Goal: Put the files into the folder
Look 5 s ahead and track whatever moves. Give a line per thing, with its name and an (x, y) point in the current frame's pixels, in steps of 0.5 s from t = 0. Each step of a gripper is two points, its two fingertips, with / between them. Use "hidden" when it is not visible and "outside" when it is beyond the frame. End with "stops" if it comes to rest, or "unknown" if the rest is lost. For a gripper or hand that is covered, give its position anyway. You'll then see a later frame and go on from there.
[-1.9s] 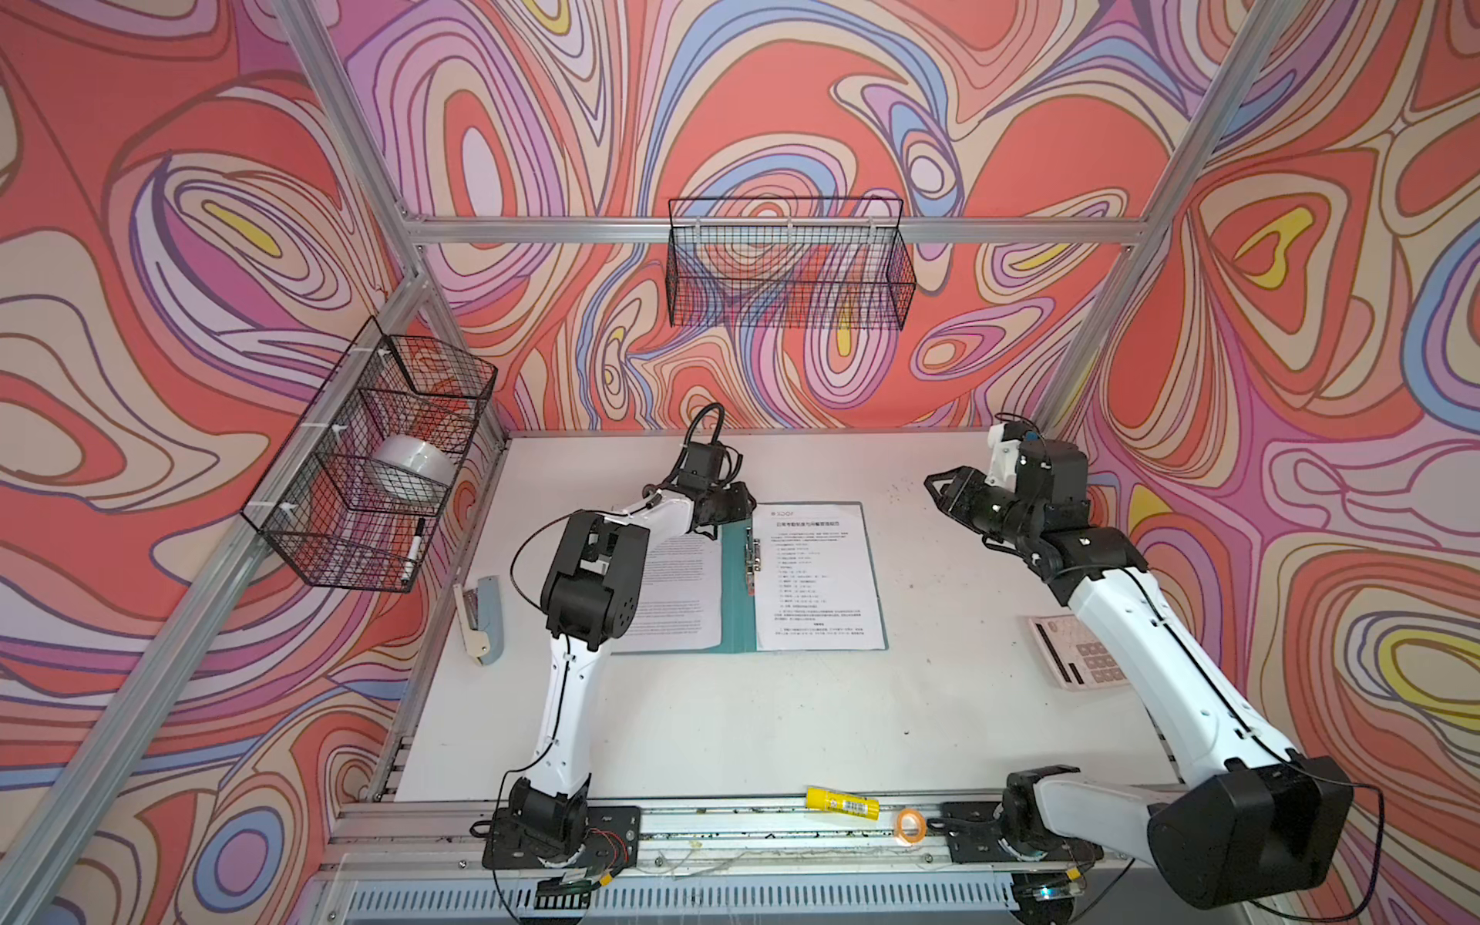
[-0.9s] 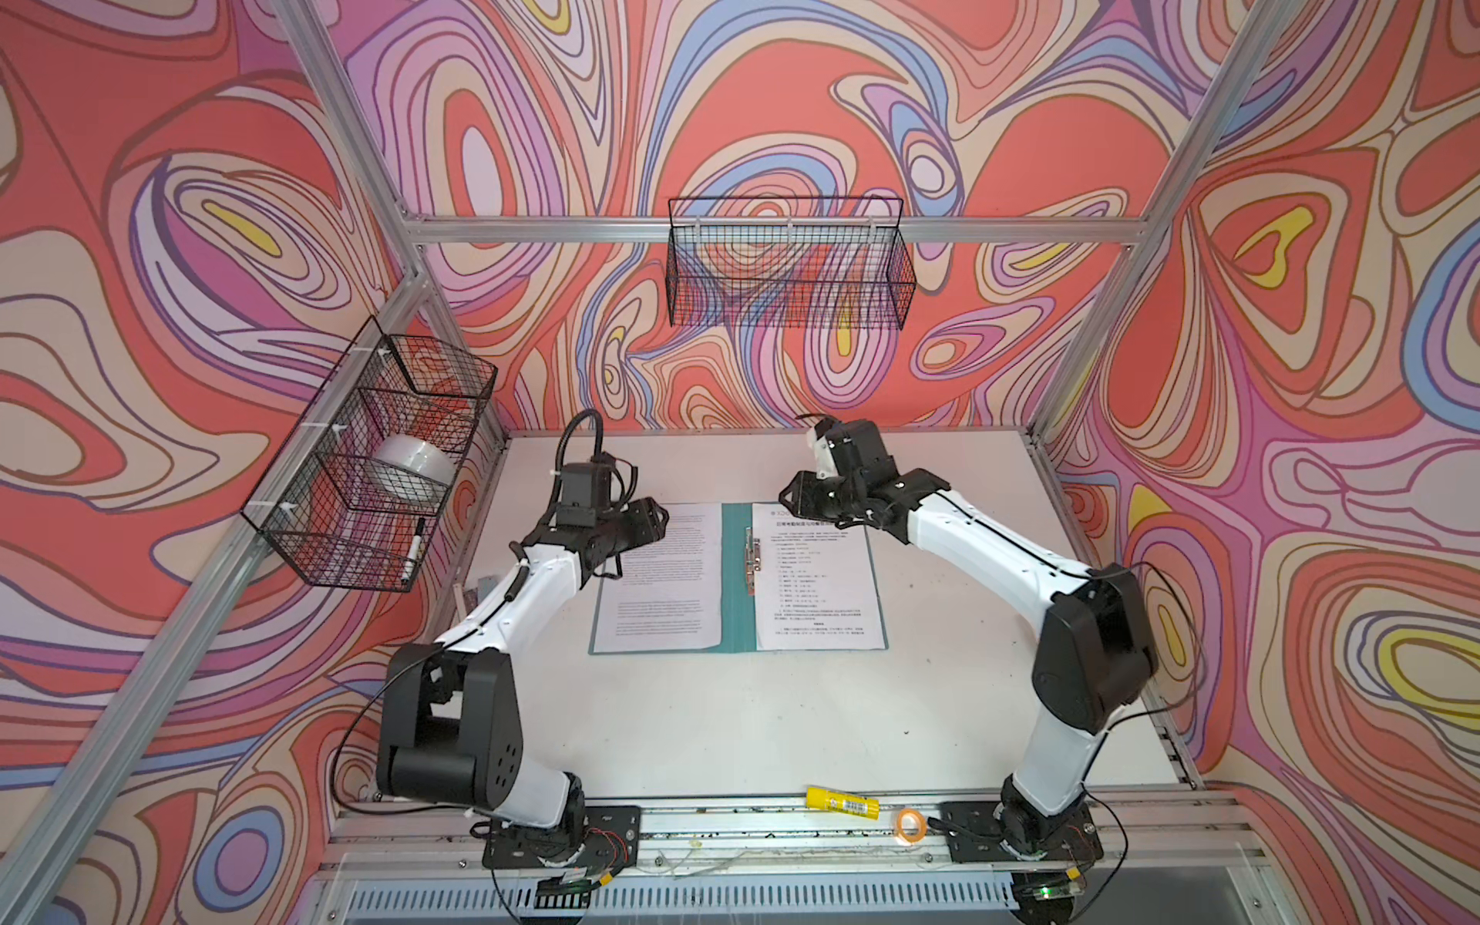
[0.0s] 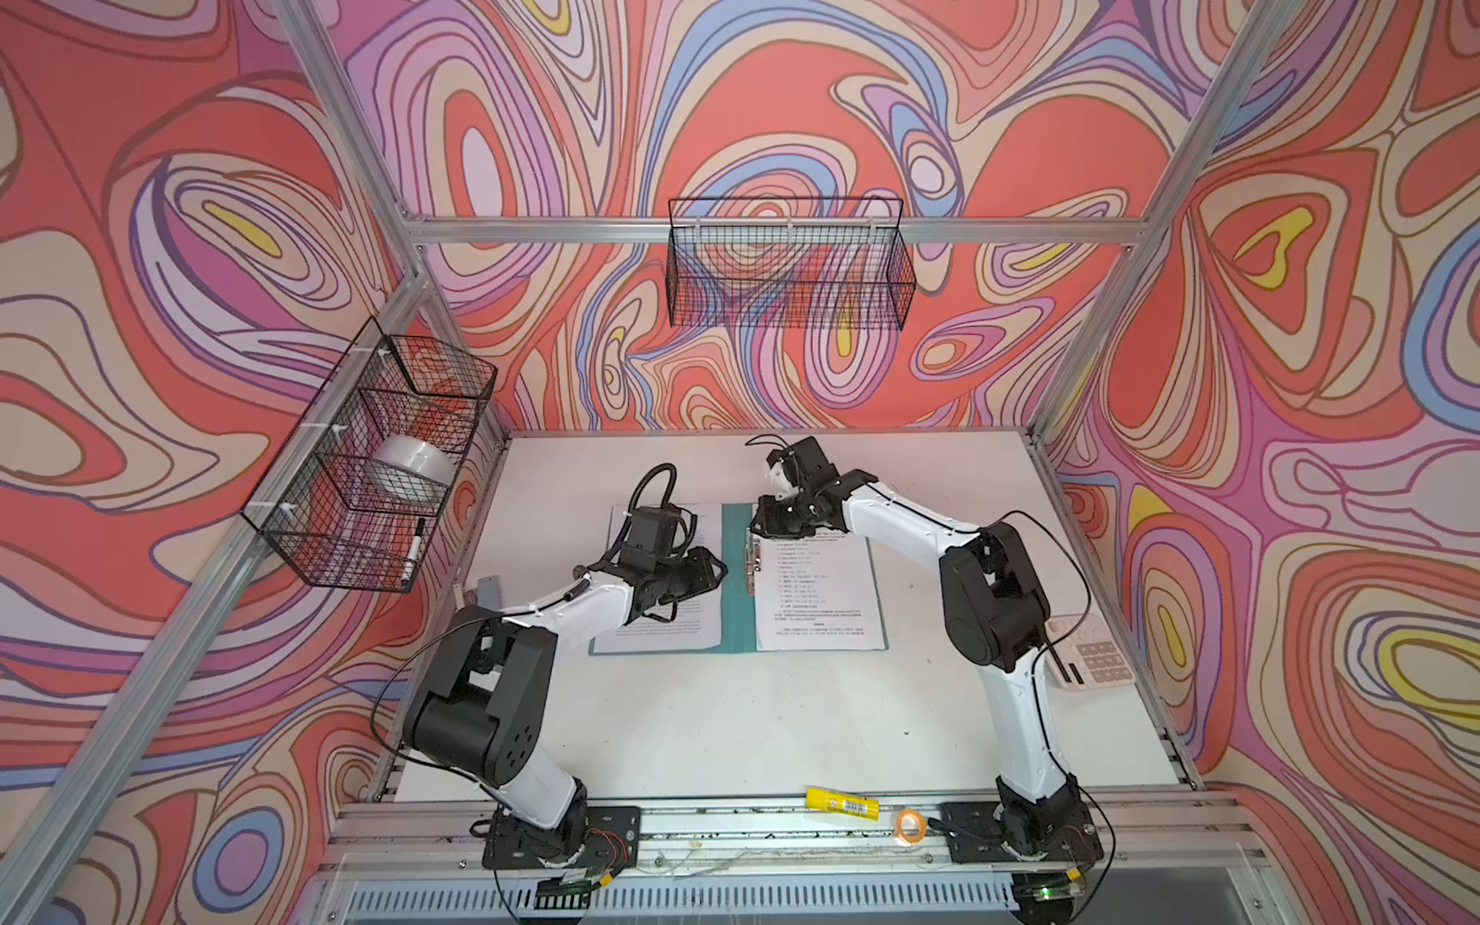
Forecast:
robot's left gripper: (708, 576)/(725, 569) (711, 584)/(726, 578) (713, 586)/(726, 581) (714, 586)/(726, 581) (716, 584)/(726, 580) (717, 584)/(727, 580) (720, 582)/(729, 578) (715, 584)/(723, 581) (714, 586)/(727, 582) (734, 582)/(745, 579) (731, 599)/(742, 596)

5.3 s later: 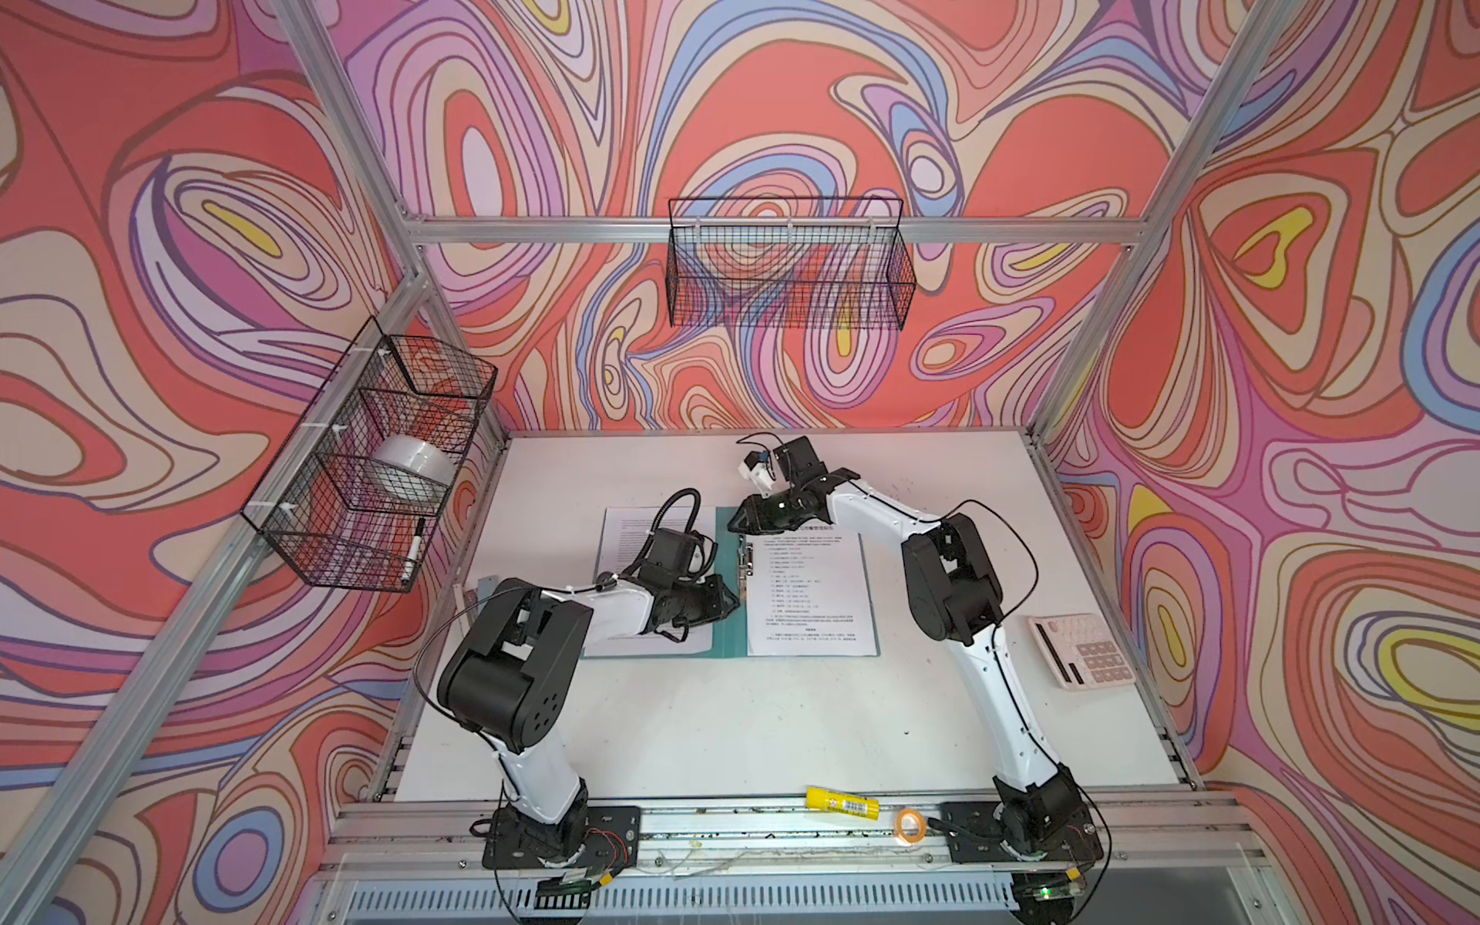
robot's left gripper: (728, 607)/(738, 604) (727, 608)/(737, 605) (727, 608)/(737, 605) (727, 608)/(737, 605) (728, 608)/(736, 605) (728, 609)/(737, 606) (725, 593)/(735, 591) (688, 553)/(701, 549) (651, 608)/(664, 604) (644, 640)/(656, 633) (651, 633)/(663, 627)
robot's right gripper: (730, 527)/(740, 527) (731, 529)/(741, 529) (729, 532)/(739, 532) (724, 534)/(733, 534) (721, 531)/(729, 530) (722, 553)/(731, 553) (736, 509)/(744, 513) (748, 551)/(755, 555) (741, 562)/(749, 567) stops

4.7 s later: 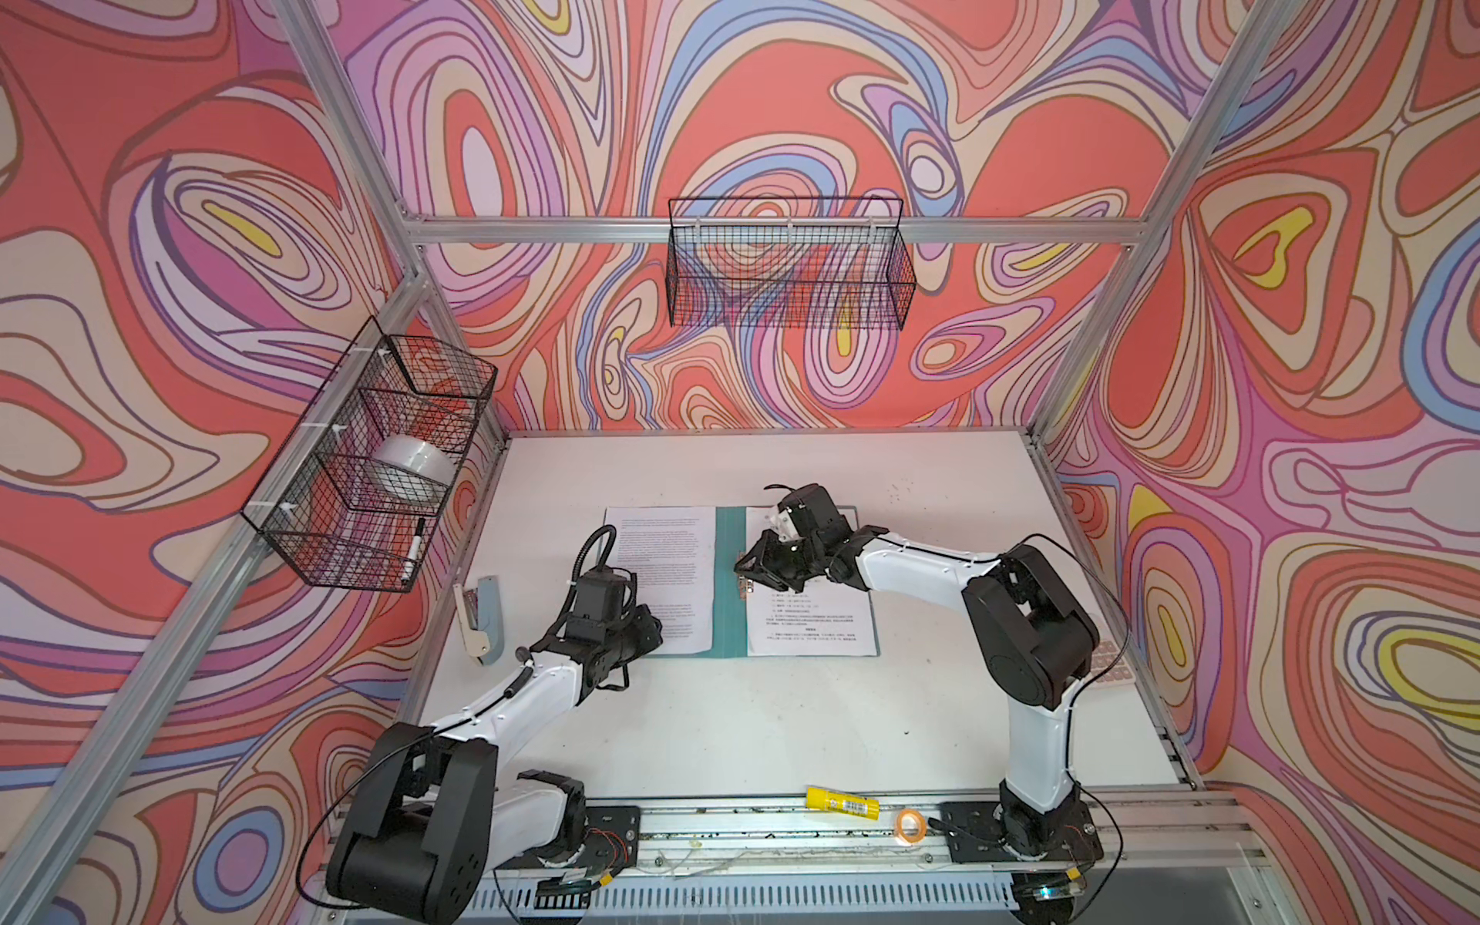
robot's right gripper: (735, 568)/(744, 573) (732, 566)/(740, 572) (734, 577)/(741, 583) (731, 574)/(736, 580) (727, 566)/(731, 572) (731, 571)/(734, 578) (736, 575)/(740, 581) (758, 513)/(763, 519) (745, 525)/(753, 530) (739, 525)/(747, 529) (726, 527)/(733, 530)

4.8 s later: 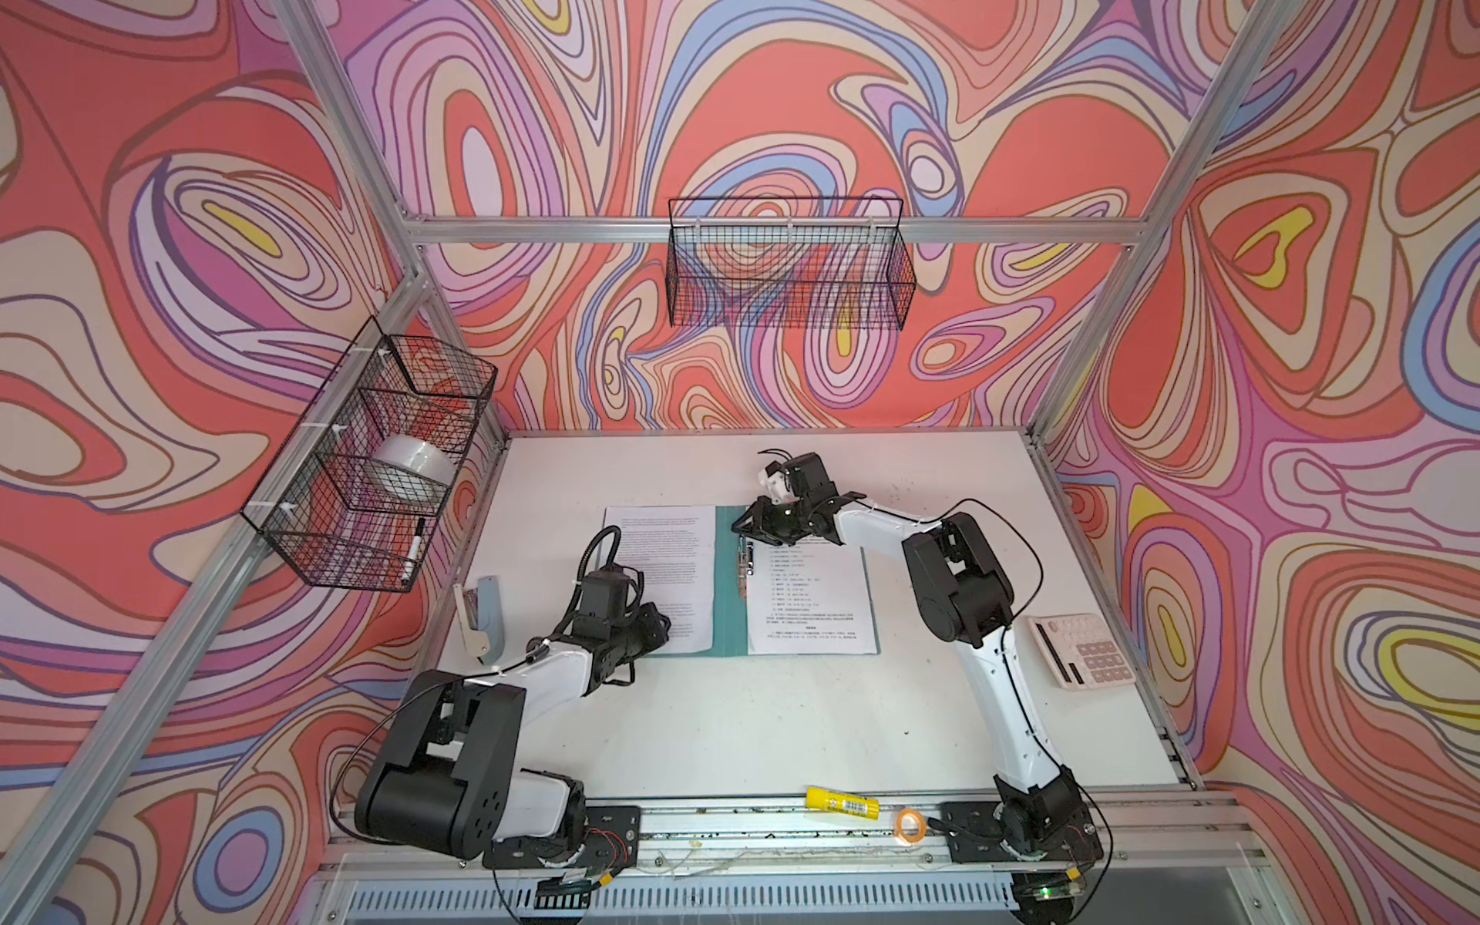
robot's right gripper: (732, 528)/(739, 531) (720, 528)/(727, 530) (713, 545)/(722, 547) (733, 548)/(740, 551) (747, 560)/(754, 568) (741, 568)/(746, 575) stops

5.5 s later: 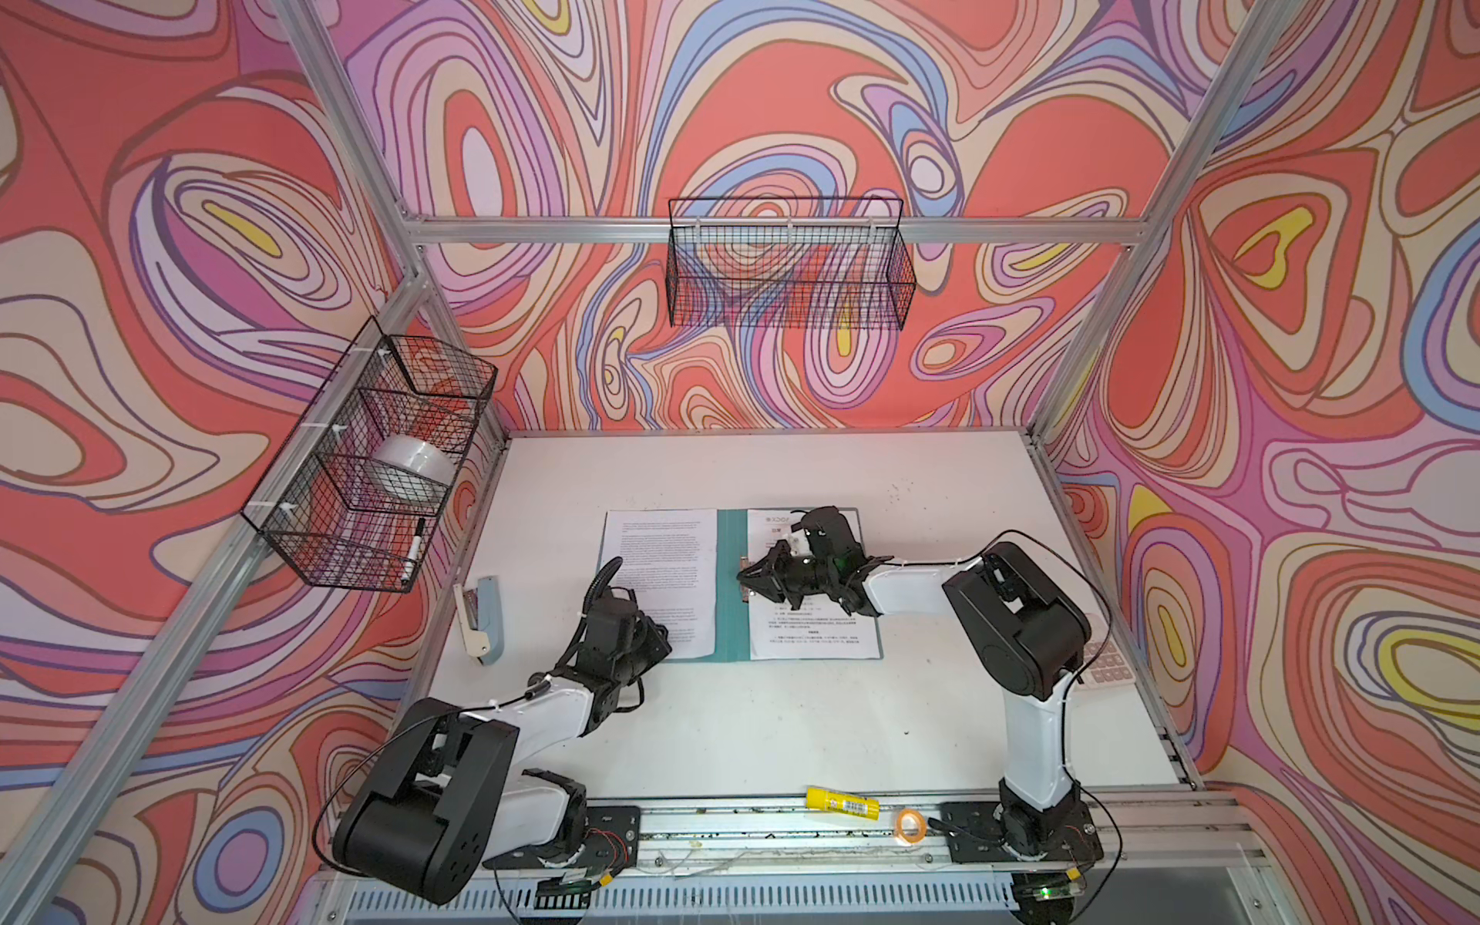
open teal folder with printed sheets: (733, 585) (731, 583) (735, 585) (740, 585) (740, 585) (740, 582) (738, 576) (728, 573) (730, 578) (746, 584) (770, 590)
robot's left gripper: (659, 635)/(665, 631) (659, 635)/(665, 631) (660, 634)/(665, 630) (663, 630)/(667, 627) (663, 630)/(667, 627) (664, 628)/(667, 625) (670, 620)/(674, 618) (679, 614)/(681, 611) (668, 627)/(678, 619) (630, 597)/(660, 580) (606, 606)/(636, 587)
robot's right gripper: (738, 576)/(741, 580) (740, 582)/(740, 582) (745, 591)/(745, 591) (751, 597)/(751, 597) (752, 601)/(752, 601) (753, 601)/(753, 601) (749, 595)/(749, 595) (738, 589)/(738, 589) (735, 593)/(735, 593) (757, 601)/(757, 601) (772, 597)/(789, 608)

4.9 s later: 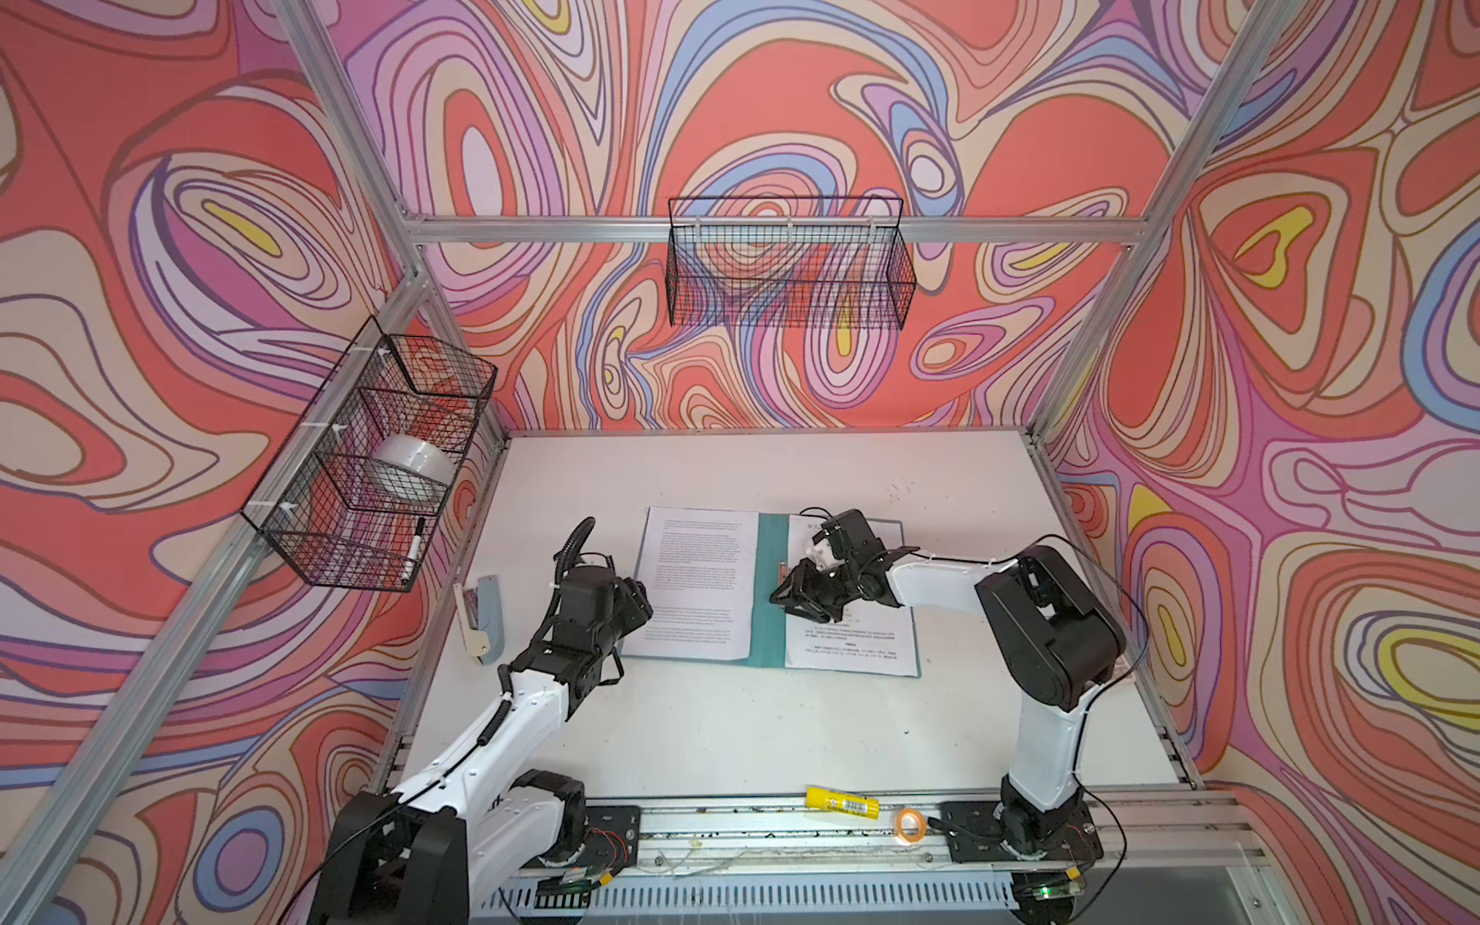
robot's left gripper: (610, 606)/(641, 587) (597, 594)/(626, 575) (615, 573)/(641, 556) (622, 582)/(648, 563) (604, 620)/(630, 595) (600, 668)/(627, 635) (609, 644)/(637, 616) (617, 634)/(645, 608) (607, 640)/(637, 617) (604, 652)/(634, 628) (623, 634)/(648, 612)
robot's right gripper: (772, 599)/(785, 609) (787, 576)/(799, 581) (792, 581)/(804, 584) (794, 586)/(804, 588) (799, 567)/(810, 570) (801, 587)/(813, 590) (786, 574)/(798, 577) stops

